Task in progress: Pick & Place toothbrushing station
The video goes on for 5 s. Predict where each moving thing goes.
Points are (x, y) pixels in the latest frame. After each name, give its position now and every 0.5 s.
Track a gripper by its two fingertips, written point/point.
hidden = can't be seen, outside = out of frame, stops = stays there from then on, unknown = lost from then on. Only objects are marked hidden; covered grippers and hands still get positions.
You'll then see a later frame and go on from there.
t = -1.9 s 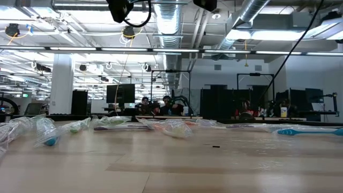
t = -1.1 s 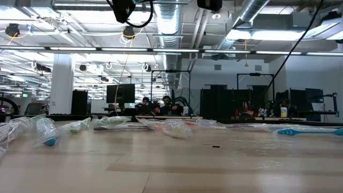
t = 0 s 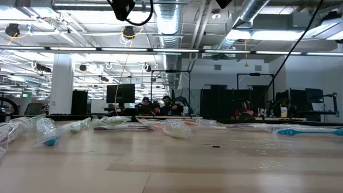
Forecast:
teal plastic item: hidden (141, 1) (143, 1) (144, 2) (146, 2) (146, 2) (148, 3) (148, 3) (149, 3) (171, 4) (209, 3)
robot's left gripper: outside outside outside (163, 1)/outside outside (164, 1)/outside (164, 2)/outside (164, 3)/outside (164, 3)/outside (163, 9)/outside (152, 9)/outside
robot's right gripper: outside outside outside outside outside outside outside outside outside outside/(182, 4) outside

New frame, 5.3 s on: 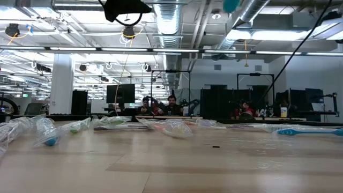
robot's left gripper: (151, 11)/outside (153, 22)/outside (166, 34)/(176, 13) (173, 32)/(181, 16) outside outside outside outside outside outside outside

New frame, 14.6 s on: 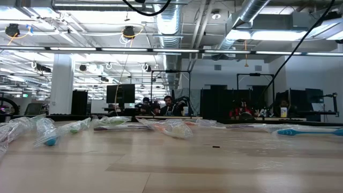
robot's left gripper: outside outside outside outside outside outside outside (185, 21)/(185, 21) (172, 39)/(172, 39) (172, 40)/(172, 40) (172, 42)/(172, 42)
robot's right gripper: outside outside outside outside outside outside outside (261, 14)/(261, 14) (303, 36)/(303, 36) outside outside

